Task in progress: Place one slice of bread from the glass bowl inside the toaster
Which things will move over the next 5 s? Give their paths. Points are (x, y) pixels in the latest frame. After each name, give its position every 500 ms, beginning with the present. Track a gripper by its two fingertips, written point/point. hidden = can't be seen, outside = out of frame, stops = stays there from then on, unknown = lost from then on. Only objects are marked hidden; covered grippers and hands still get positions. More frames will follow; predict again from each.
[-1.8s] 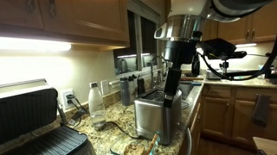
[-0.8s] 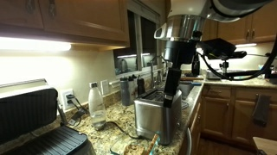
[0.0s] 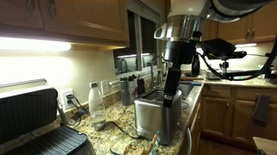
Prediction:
gripper: (170, 95)/(167, 106) (170, 95)/(167, 106) (170, 95)/(167, 106) (170, 97)/(166, 108) (161, 112)/(148, 129) (155, 134)/(131, 152) (160, 131)/(134, 142) (162, 130)/(137, 136) (164, 134)/(139, 138) (165, 136)/(140, 137) (167, 144)/(142, 143)

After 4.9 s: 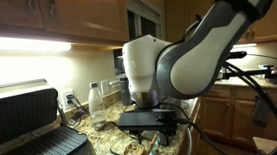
slice of bread: (151, 145) (151, 145) (151, 145) (151, 145) (151, 145) (149, 146) (142, 146) (138, 142) (137, 132) (137, 121) (140, 109)
gripper: (166, 143)/(142, 142) (167, 144)/(144, 142) (163, 139)/(141, 137) (163, 142)/(141, 140) (163, 143)/(143, 141) (156, 143)/(147, 142) (146, 138)/(142, 138) (140, 132)/(136, 132) (139, 126)/(136, 126) (139, 113)/(136, 113) (141, 99)/(138, 100)

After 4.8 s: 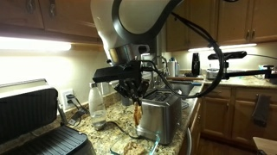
slice of bread: (138, 114) (143, 102) (151, 92) (161, 89) (166, 88) (168, 86) (167, 85) (164, 89) (163, 92) stops
gripper: (139, 105)/(136, 105) (145, 93)/(141, 94) (153, 84)/(150, 84) (163, 81)/(160, 81) (168, 80)/(165, 81) (170, 79)/(167, 79) (169, 77)/(167, 77) (166, 82)/(164, 82) (165, 86)/(162, 86) stops

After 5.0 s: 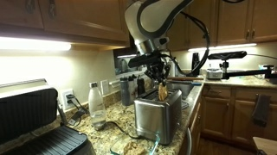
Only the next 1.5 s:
gripper: (164, 85)/(162, 86) (162, 90)/(159, 90) (165, 89)/(156, 90) (166, 88)/(152, 89)

